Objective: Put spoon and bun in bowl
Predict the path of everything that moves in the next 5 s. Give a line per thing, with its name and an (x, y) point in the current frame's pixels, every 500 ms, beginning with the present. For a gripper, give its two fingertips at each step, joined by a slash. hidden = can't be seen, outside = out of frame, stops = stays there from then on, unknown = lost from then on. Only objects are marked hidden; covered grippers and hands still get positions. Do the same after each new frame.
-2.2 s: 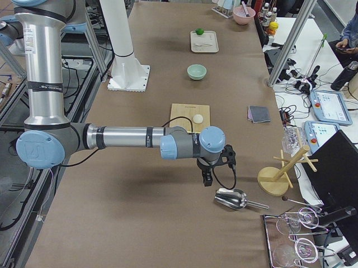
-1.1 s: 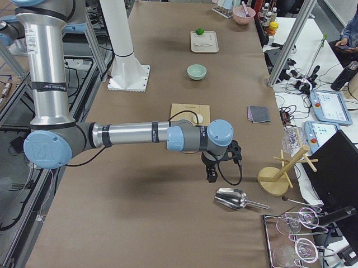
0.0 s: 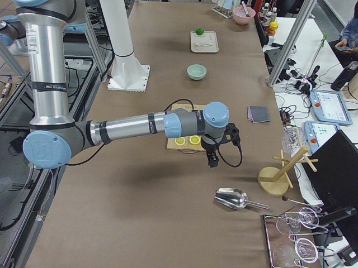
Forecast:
robot's left gripper: outside/(199, 2) outside/(200, 4) (206, 10)/(205, 15) (208, 28)/(208, 34) (207, 37)/(207, 43) (207, 39)/(207, 44) (207, 40)/(207, 44) (206, 41)/(206, 44) (206, 42)/(206, 44) (207, 43)/(207, 44) (210, 48)/(210, 49)
robot's right gripper: (204, 142)/(210, 160) (201, 135)/(208, 151) (198, 124)/(203, 140) (199, 111)/(203, 126) (200, 103)/(204, 117) (200, 101)/(203, 115) (200, 101)/(203, 114) (199, 99)/(202, 113) stops

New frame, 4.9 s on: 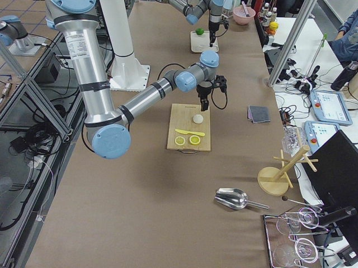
white bun: (198, 118) (198, 118) (198, 118) (198, 118) (198, 118) (198, 113) (197, 100) (197, 84) (196, 71) hidden hidden
white spoon: (206, 47) (204, 54) (201, 62) (201, 66) (201, 70) (202, 70) (202, 70) (202, 70) (202, 70) hidden hidden
robot's left gripper: (210, 45)/(210, 46) (207, 56)/(208, 57) (204, 63)/(205, 64) (204, 65)/(204, 66) (203, 64)/(204, 68) (205, 58)/(208, 64) (209, 38)/(209, 42) (210, 28)/(209, 32) (210, 27)/(208, 31) (212, 22)/(211, 26) (212, 8)/(210, 12)
robot's right gripper: (200, 98)/(203, 111) (199, 103)/(203, 115) (198, 109)/(201, 120) (198, 112)/(201, 123) (197, 114)/(200, 124) (196, 113)/(198, 116) (198, 88)/(199, 90) (198, 66)/(198, 67) (200, 61)/(199, 68) (205, 77)/(205, 89) (210, 111)/(213, 126)

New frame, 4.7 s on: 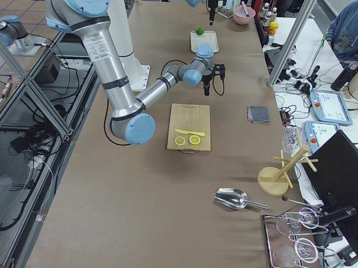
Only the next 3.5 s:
robot's left gripper: (212, 17)/(210, 21) outside/(208, 4) outside outside outside stops
robot's right gripper: (209, 91)/(210, 103) (208, 129)/(212, 144) (203, 147)/(209, 163) (201, 146)/(206, 163) (198, 149)/(203, 167) (192, 155)/(196, 173) stops

